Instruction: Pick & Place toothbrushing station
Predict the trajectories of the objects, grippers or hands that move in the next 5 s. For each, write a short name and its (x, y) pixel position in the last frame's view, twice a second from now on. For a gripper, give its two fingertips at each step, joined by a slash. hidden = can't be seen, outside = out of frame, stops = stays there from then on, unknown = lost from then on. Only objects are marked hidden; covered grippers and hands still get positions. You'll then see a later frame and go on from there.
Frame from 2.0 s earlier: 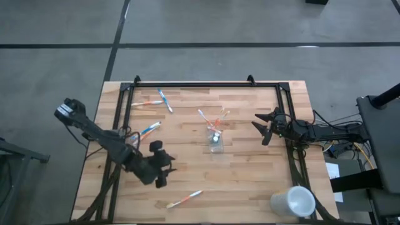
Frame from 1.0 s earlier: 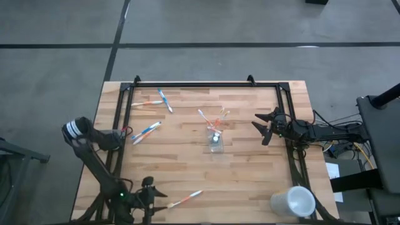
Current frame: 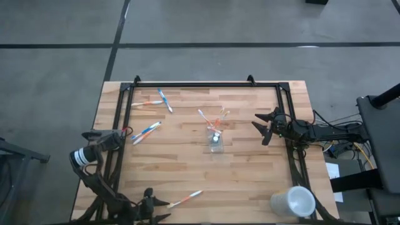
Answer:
orange and white toothbrush: (185, 199) (185, 199) (185, 199) (185, 199) (184, 196) (175, 182) (172, 163) (177, 144) (179, 124) (181, 124) (183, 123)
robot's left gripper: (169, 205)/(171, 215) (169, 205)/(170, 215) (169, 204)/(170, 212) (170, 205)/(170, 208) (169, 204)/(169, 205) (157, 186)/(158, 187) (149, 165)/(150, 166) (159, 144)/(159, 145) (164, 125)/(165, 126) (166, 121)/(166, 123) (169, 119)/(169, 120)

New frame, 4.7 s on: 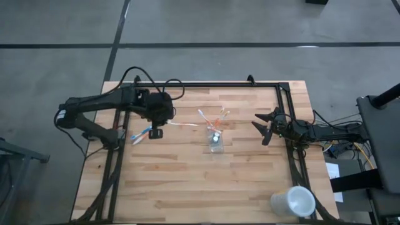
robot's right gripper: (252, 122)/(255, 115) (252, 122)/(255, 115) (252, 122)/(255, 115) (252, 122)/(255, 115) (252, 122)/(255, 115) (252, 122)/(255, 115) (252, 122)/(255, 115) (253, 118)/(257, 112) (251, 128)/(252, 121) (249, 130)/(249, 121) (237, 139)/(236, 131)

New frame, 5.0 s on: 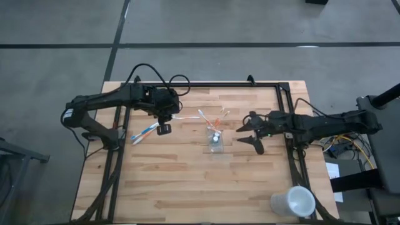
orange and white toothbrush: (186, 117) (186, 117) (186, 117) (186, 117) (184, 118) (179, 118) (174, 116) (174, 115) (176, 114) stops
clear plastic holder: (215, 140) (215, 140) (215, 140) (213, 140) (206, 138) (195, 135) (191, 134) stops
robot's left gripper: (171, 116)/(171, 117) (171, 116)/(171, 117) (171, 116)/(171, 117) (171, 116)/(171, 117) (170, 116)/(170, 117) (163, 117)/(163, 118) (161, 114)/(161, 115) (161, 113)/(161, 115) (163, 112)/(163, 114) stops
robot's right gripper: (237, 139)/(236, 131) (235, 142)/(234, 135) (230, 145)/(230, 138) (223, 146)/(223, 139) (211, 147)/(211, 140) (198, 146)/(198, 139) (199, 152)/(198, 145) (215, 152)/(212, 143) (240, 136)/(240, 126) (254, 133)/(255, 122) (261, 130)/(264, 119)

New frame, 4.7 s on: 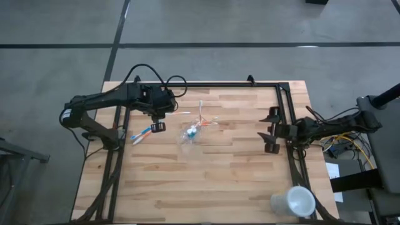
orange and white toothbrush: (177, 113) (179, 112) (180, 112) (183, 112) (188, 114) (192, 116) (194, 118) (195, 119) stops
robot's left gripper: (163, 112)/(164, 113) (164, 112)/(164, 114) (164, 112)/(164, 113) (167, 107)/(167, 109) (168, 113)/(168, 114) (174, 110)/(174, 111) (183, 114)/(182, 115) (185, 113)/(185, 115) (188, 114)/(188, 115) (192, 114)/(192, 115) (200, 115)/(200, 116)
robot's right gripper: (258, 132)/(259, 121) (262, 129)/(265, 119) (261, 130)/(263, 119) (252, 137)/(250, 127) (252, 137)/(250, 128) (250, 138)/(249, 129) stops

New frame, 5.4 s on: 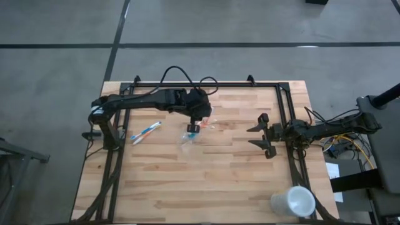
robot's left gripper: (204, 113)/(204, 115) (205, 114)/(205, 115) (204, 112)/(204, 116) (202, 99)/(202, 108) (175, 87)/(179, 94) (162, 91)/(168, 95) (156, 86)/(162, 90) (147, 97)/(152, 101) (144, 97)/(148, 102) (145, 100)/(149, 105) (147, 101)/(150, 105)

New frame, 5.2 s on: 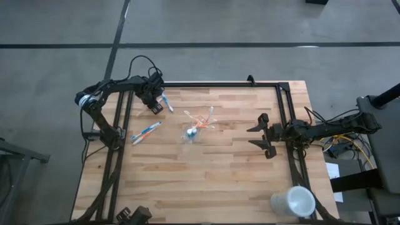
blue and white toothbrush: (166, 100) (167, 99) (175, 95) (179, 93) stops
robot's left gripper: (150, 104)/(152, 106) (154, 107)/(154, 107) (166, 106)/(166, 106) (158, 109)/(159, 109) (147, 111)/(153, 113) (150, 115)/(157, 115) (138, 115)/(145, 117) (139, 115)/(145, 118) (141, 119)/(147, 121) (145, 120)/(146, 120) (148, 117)/(149, 117)

